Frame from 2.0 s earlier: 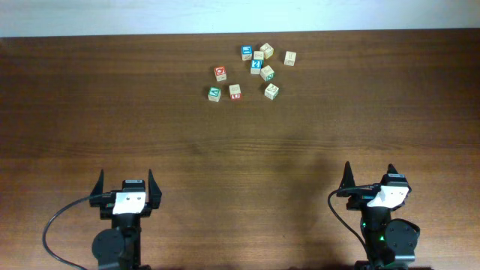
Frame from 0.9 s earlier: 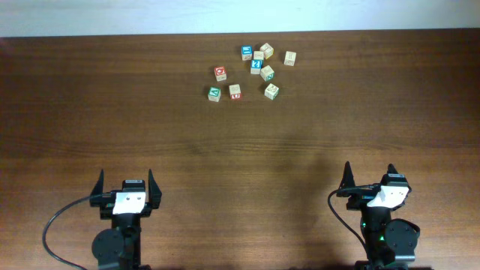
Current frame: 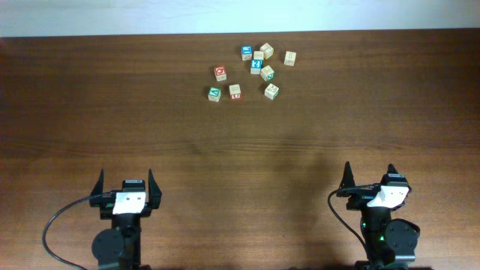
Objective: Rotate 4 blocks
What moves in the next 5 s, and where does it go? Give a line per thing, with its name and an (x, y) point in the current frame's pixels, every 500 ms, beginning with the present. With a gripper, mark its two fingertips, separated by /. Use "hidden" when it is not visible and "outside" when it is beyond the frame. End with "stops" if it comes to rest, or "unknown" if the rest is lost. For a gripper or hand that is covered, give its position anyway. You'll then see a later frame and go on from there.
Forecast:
cream picture block: (271, 92) (271, 92) (271, 92) (271, 92) (271, 92) (271, 92) (271, 92) (272, 91) (273, 91) (276, 97) (282, 127)
robot's left gripper: (104, 172)/(147, 171) (104, 172)/(147, 171) (106, 171)/(149, 171) (115, 151)/(158, 160) (118, 60)/(155, 72) (132, 76)/(165, 82) (124, 84)/(159, 87) (119, 85)/(155, 87) stops
robot's right gripper: (349, 163)/(388, 165) (349, 163)/(388, 165) (349, 163)/(388, 165) (340, 152)/(383, 143) (324, 78)/(358, 67) (306, 61)/(336, 55) (268, 80)/(284, 87) (270, 88)/(277, 91) (260, 94)/(284, 99) (269, 90)/(278, 93) (289, 143)/(299, 142)

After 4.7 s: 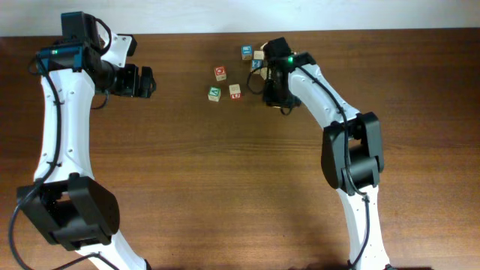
cream picture block: (277, 101) (285, 143) (289, 169) stops
cream block with red U side: (235, 92) (235, 92) (235, 92) hidden (248, 118) (263, 149) (272, 155) (265, 176) stops
green V block: (215, 94) (215, 94) (215, 94) (215, 94) (215, 94) (215, 94) (215, 94) (215, 94) (215, 94) hidden (240, 139)
robot's right gripper: (274, 101)/(282, 103) (286, 165)/(298, 164) (249, 79)/(265, 78) (229, 88)/(241, 86) (243, 119)/(250, 118) (253, 146)/(258, 146) (266, 156)/(273, 155) (254, 147)/(274, 146) (210, 78)/(233, 82) (213, 92)/(223, 93) (251, 153)/(261, 151)

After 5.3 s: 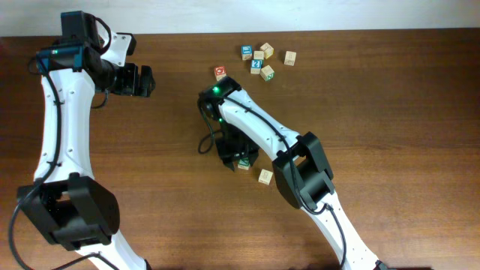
red Q block: (220, 73) hidden hidden (227, 106) (217, 152) (212, 161) stops
robot's left gripper: (118, 83)/(154, 86) (118, 83)/(154, 86) (118, 83)/(154, 86) (118, 83)/(154, 86) (118, 83)/(154, 86) (118, 83)/(154, 86) (118, 94)/(154, 96) (141, 97)/(168, 92) (140, 99)/(174, 94) stops
robot's right gripper: (236, 170)/(251, 166) (213, 69)/(233, 67) (213, 72)/(230, 68) (223, 88)/(230, 87) (209, 150)/(221, 147) (271, 68)/(290, 68) (319, 133)/(357, 139) (280, 166)/(303, 169) (284, 166)/(299, 166) stops

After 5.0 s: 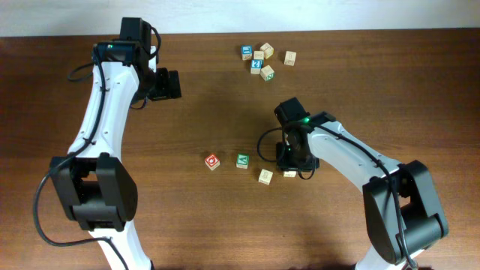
cream picture block: (289, 170) (293, 147) hidden hidden hidden (293, 147) hidden hidden (293, 147) stops
cream block with red U side: (265, 176) (265, 176) (265, 176) (265, 172) (268, 160) (275, 151) hidden hidden (278, 147) stops
green V block: (242, 160) (242, 160) (242, 160) (242, 160) (242, 160) (242, 160) (243, 161) (252, 154) (262, 142) stops
robot's right gripper: (286, 167)/(296, 167) (288, 144)/(298, 144) (260, 158)/(280, 162) (263, 174)/(275, 176) (271, 149)/(281, 149) (272, 145)/(285, 143) (234, 151)/(251, 151) (244, 154)/(252, 155) (261, 139)/(269, 138) (255, 142)/(272, 141) (204, 153)/(222, 146)

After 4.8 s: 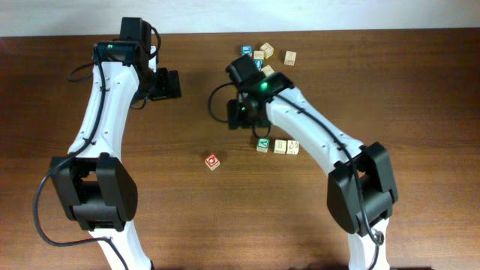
green V block: (263, 145) hidden hidden hidden (269, 146) (269, 146) (269, 146) (269, 146) (273, 146) stops
red Q block: (212, 161) hidden hidden hidden (253, 143) (253, 143) (255, 143) (257, 144) (261, 145) stops
robot's left gripper: (139, 100)/(175, 94) (139, 100)/(175, 94) (139, 99)/(175, 94) (139, 100)/(175, 94) (139, 100)/(175, 94) (140, 95)/(176, 89) (116, 92)/(152, 80) (116, 92)/(151, 80) (116, 92)/(151, 80) (132, 93)/(173, 86) (177, 103)/(213, 99)
robot's right gripper: (232, 122)/(251, 121) (207, 161)/(220, 152) (208, 165)/(218, 158) (238, 141)/(249, 140) (248, 140)/(262, 141) (239, 107)/(242, 107) (238, 132)/(239, 132) (248, 138)/(249, 138) (257, 136)/(258, 136) (315, 67)/(320, 68) (319, 142)/(319, 142)

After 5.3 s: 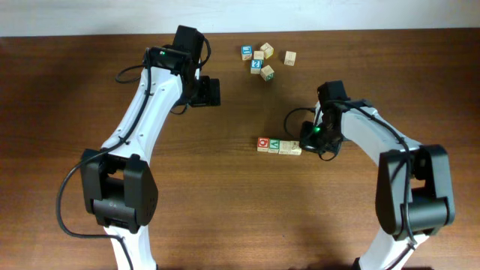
cream picture block: (296, 148) (283, 147) (279, 147) stops
cream block with red U side: (285, 147) (272, 146) (268, 146) stops
green V block: (274, 146) (261, 146) (257, 146) stops
red Q block: (263, 145) (250, 145) (246, 145) stops
robot's left gripper: (178, 103)/(214, 100) (178, 102)/(214, 100) (178, 103)/(214, 100) (193, 109)/(224, 112) (203, 119)/(224, 119) (205, 123)/(217, 120) (205, 119)/(205, 119) (222, 140)/(222, 140) (230, 141)/(230, 141) (233, 143)/(233, 143) (238, 143)/(238, 143)
robot's right gripper: (304, 148)/(305, 148) (289, 145)/(290, 145) (281, 145)/(282, 145) (296, 132)/(301, 134) (296, 140)/(297, 140) (289, 144)/(289, 144) (305, 136)/(305, 136) (289, 141)/(289, 141) (285, 148)/(285, 148) stops

